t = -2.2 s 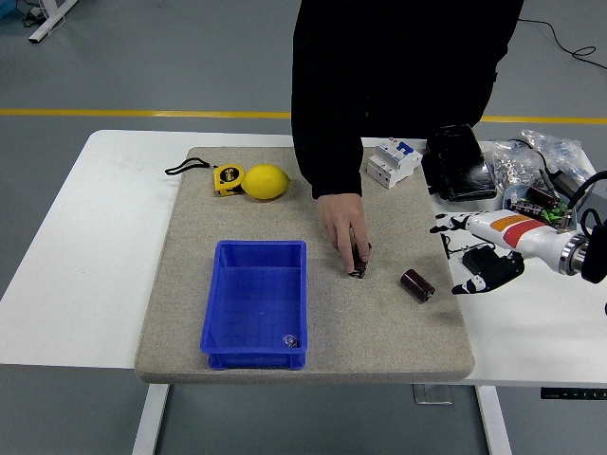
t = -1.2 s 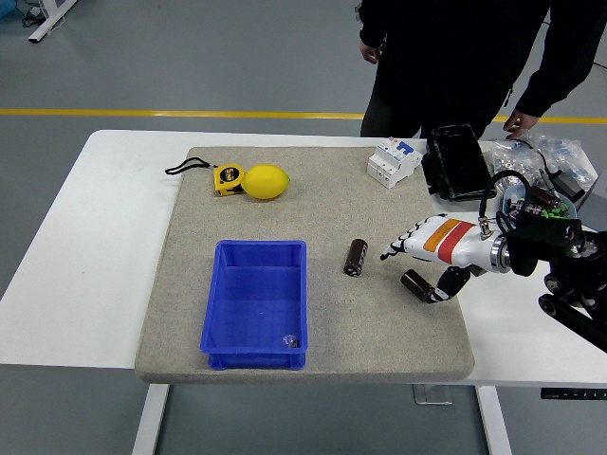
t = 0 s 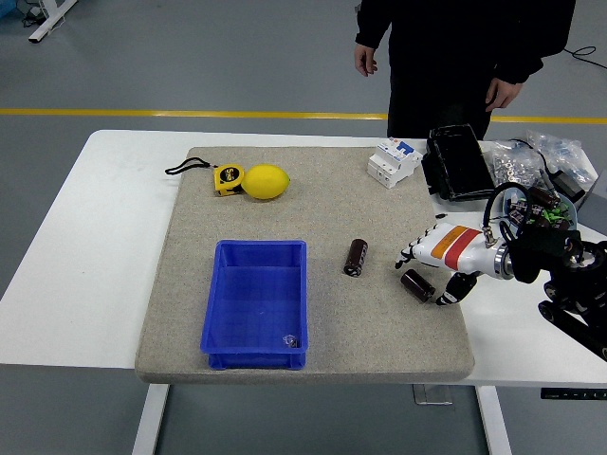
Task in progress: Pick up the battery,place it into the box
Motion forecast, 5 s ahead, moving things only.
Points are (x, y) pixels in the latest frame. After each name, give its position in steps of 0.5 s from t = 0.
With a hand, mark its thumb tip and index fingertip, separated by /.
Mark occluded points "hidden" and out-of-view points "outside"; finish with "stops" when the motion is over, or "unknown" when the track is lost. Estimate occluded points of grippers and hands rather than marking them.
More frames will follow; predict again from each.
dark cylindrical battery: (417, 285) (421, 287) (421, 290) (399, 279) (343, 255) (287, 259) (270, 287) stops
five-fingered robot hand: (437, 302)/(396, 266) (438, 304)/(407, 274) (436, 302)/(406, 276) (415, 291)/(386, 264) (358, 267)/(329, 239) (306, 263)/(269, 229) (298, 269)/(251, 219) (313, 259)/(283, 198) (331, 270)/(327, 213) (336, 280)/(336, 227) (332, 283)/(332, 232)
human hand on the left: (372, 73)/(373, 74) (401, 78)/(398, 82) (396, 84)/(393, 88) (394, 84)/(391, 88) (390, 81)/(386, 84) stops
human hand on the right: (487, 102)/(487, 111) (492, 117)/(494, 126) (497, 122)/(496, 132) (497, 123)/(496, 133) (491, 122)/(490, 131) stops

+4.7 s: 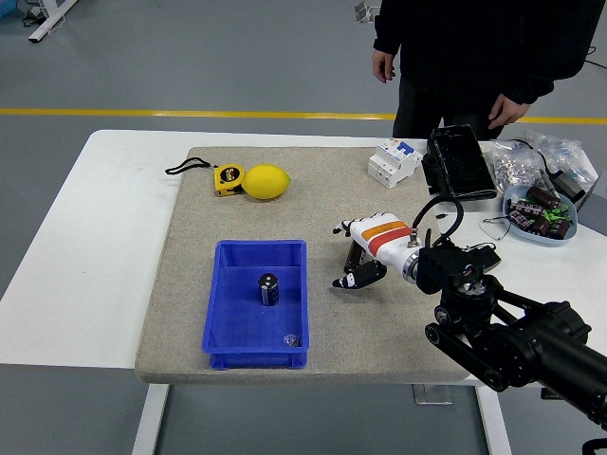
dark cylindrical battery: (356, 257) (356, 257) (356, 257) (357, 260) (358, 256) (343, 231) (292, 214) (251, 254) (244, 285) stops
five-fingered robot hand: (333, 283)/(334, 231) (332, 282)/(331, 232) (338, 285)/(334, 237) (340, 281)/(341, 247) (341, 273)/(346, 248) (325, 249)/(330, 224) (274, 234)/(276, 206) (240, 274)/(229, 234) (248, 283)/(218, 208) (269, 245)/(254, 171) (338, 207)/(351, 159)
human hand on the left: (390, 79)/(385, 82) (388, 79)/(384, 82) (389, 79)/(385, 82) (388, 79)/(384, 83) (386, 80)/(383, 83) (385, 80)/(381, 83) (381, 78)/(378, 82) (372, 76)/(368, 79) (363, 76)/(359, 80) (362, 79)/(359, 83) (320, 77)/(323, 83)
human hand on the right: (489, 118)/(489, 128) (487, 118)/(487, 128) (487, 118)/(487, 128) (487, 118)/(486, 129) (486, 118)/(485, 129) (484, 118)/(484, 128) (481, 116)/(480, 125) (473, 111)/(472, 120) (472, 111)/(471, 120) (483, 128)/(483, 136) (500, 134)/(503, 142)

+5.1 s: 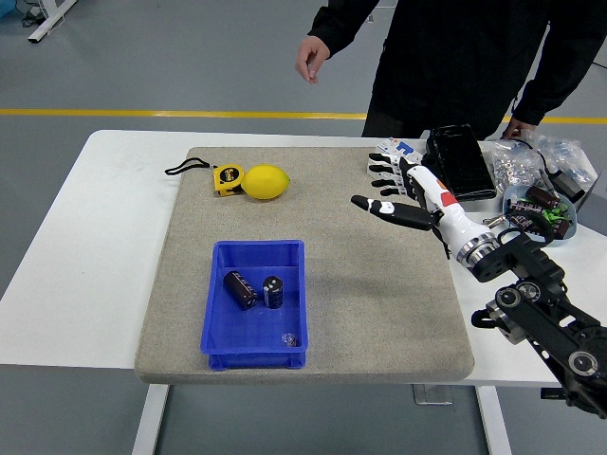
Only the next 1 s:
five-fingered robot hand: (352, 199)/(370, 156) (505, 184)/(462, 156) (515, 180)/(497, 176)
human hand on the left: (312, 77)/(316, 82) (293, 229)/(279, 259) (292, 279)/(273, 308)
human hand on the right: (504, 136)/(507, 143) (459, 117)/(454, 123) (440, 92)/(436, 99)

